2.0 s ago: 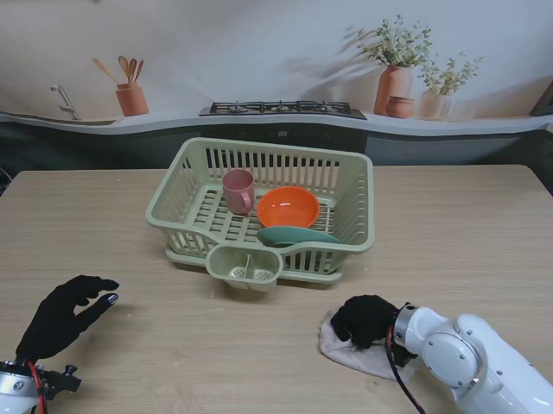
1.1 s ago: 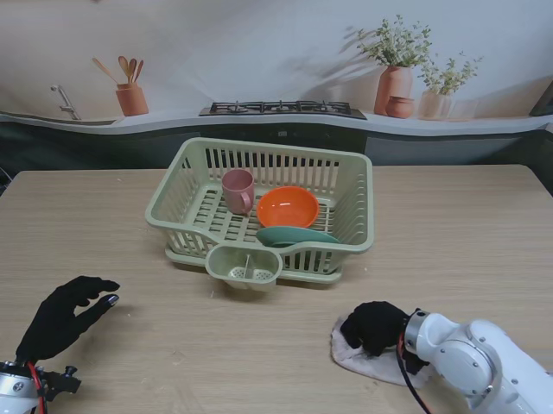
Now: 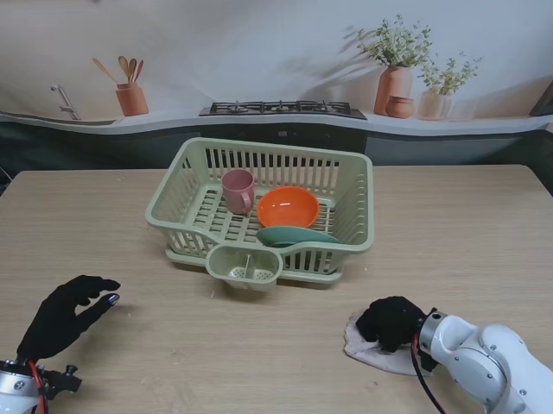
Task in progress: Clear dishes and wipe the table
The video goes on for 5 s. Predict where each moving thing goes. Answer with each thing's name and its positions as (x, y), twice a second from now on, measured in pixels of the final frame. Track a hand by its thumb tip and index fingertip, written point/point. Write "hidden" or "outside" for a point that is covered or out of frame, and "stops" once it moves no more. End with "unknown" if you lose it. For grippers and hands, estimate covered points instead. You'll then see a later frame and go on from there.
pale lilac cloth: (389, 343) (348, 346) (328, 347) (360, 343) (346, 345) (328, 350) (348, 348) (339, 348) (324, 349) (365, 340) (337, 344)
right black-gloved robot hand: (387, 350)/(369, 340) (344, 350)/(327, 341) (322, 349)/(307, 342) (358, 345)/(341, 334) (340, 346)/(325, 337) (323, 351)/(307, 343) (350, 349)/(333, 338) (338, 350)/(320, 340) (319, 352)/(302, 343) (363, 345)/(346, 336) (330, 347)/(314, 339)

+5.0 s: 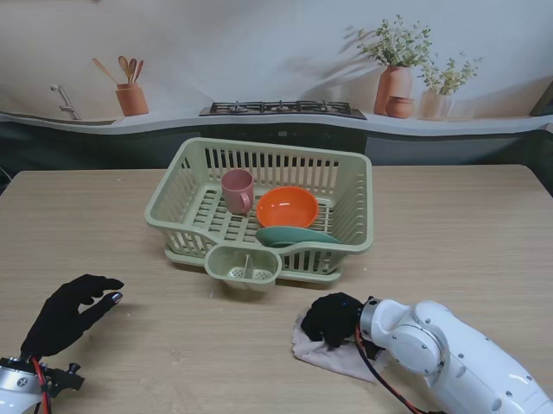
pale lilac cloth: (337, 344) (296, 348) (286, 343) stops
left black-gloved robot hand: (121, 296)/(123, 285) (121, 295)/(123, 285) (123, 294)/(124, 285) (123, 294)/(125, 285) (124, 294)/(126, 285) (124, 295)/(126, 285) (125, 298)/(127, 288) (128, 304)/(130, 294) (143, 321)/(142, 310) (160, 329)/(161, 314) (178, 336)/(182, 318)
right black-gloved robot hand: (330, 347)/(314, 339) (295, 346)/(277, 340) (274, 341)/(263, 324) (283, 339)/(274, 322) (308, 335)/(306, 320) (343, 322)/(345, 309) (370, 304)/(373, 289) (386, 286)/(387, 268) (392, 280)/(393, 262) stops

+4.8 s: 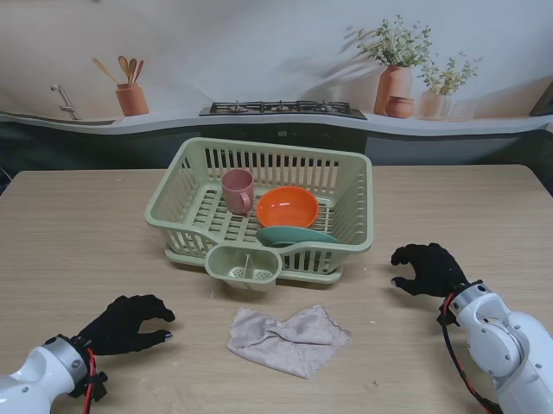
pale lilac cloth: (289, 341) (289, 341) (289, 341) (289, 341) (289, 341) (288, 341) (265, 336) (230, 333) (235, 337) (224, 334) (189, 331)
left black-gloved robot hand: (170, 336)/(174, 318) (189, 336)/(194, 318) (214, 339)/(221, 319) (243, 342)/(252, 321) (264, 348)/(273, 327) (267, 351)/(278, 334) (242, 345)/(253, 334) (206, 342)/(217, 332) (216, 344)/(228, 336) (204, 342)/(217, 334) (163, 341)/(175, 329)

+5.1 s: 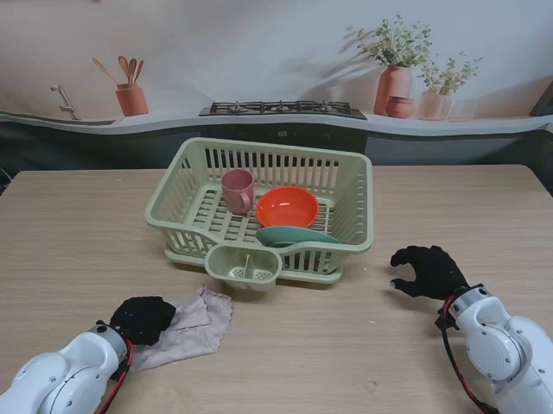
pale lilac cloth: (181, 330) (210, 330) (207, 333) (180, 330) (190, 330) (194, 331) (172, 326) (163, 321) (173, 321) (165, 320) (150, 323)
left black-gloved robot hand: (154, 341)/(165, 328) (199, 342)/(212, 334) (190, 336)/(201, 328) (150, 336)/(162, 323) (176, 336)/(188, 325) (182, 334)/(194, 324) (147, 333)/(156, 318) (135, 331)/(143, 315) (156, 328)/(164, 315) (138, 325)/(145, 309) (121, 330)/(127, 311)

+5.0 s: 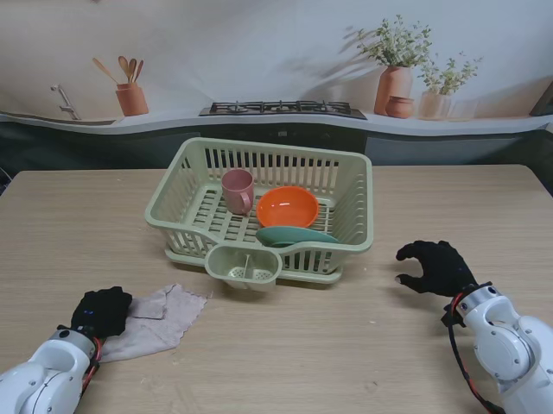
pale lilac cloth: (150, 323) (161, 322) (158, 314) (124, 310) (148, 316) (144, 314) (129, 311) (126, 298) (121, 301) (111, 310) (123, 289)
left black-gloved robot hand: (121, 330)/(127, 311) (141, 332)/(146, 308) (137, 327)/(146, 307) (103, 333)/(111, 310) (138, 329)/(147, 310) (131, 327)/(140, 307) (109, 328)/(117, 306) (106, 310)/(113, 288) (102, 317)/(108, 295) (95, 332)/(101, 309) (107, 299)/(112, 277)

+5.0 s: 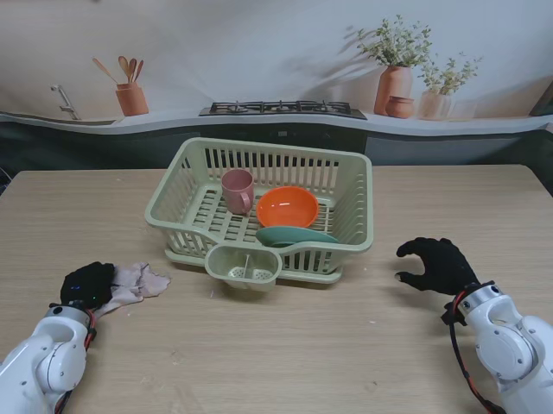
pale lilac cloth: (123, 289) (125, 275) (124, 274) (122, 273) (121, 272) (118, 286) (111, 299) (114, 288) (125, 271) (122, 281) (115, 298)
left black-gloved robot hand: (107, 299)/(112, 277) (109, 282)/(115, 261) (109, 278)/(114, 258) (109, 273)/(114, 254) (109, 269)/(113, 250) (101, 293)/(106, 272) (90, 313)/(97, 290) (95, 296)/(103, 274) (110, 271)/(117, 251) (99, 292)/(108, 271) (87, 321)/(96, 297)

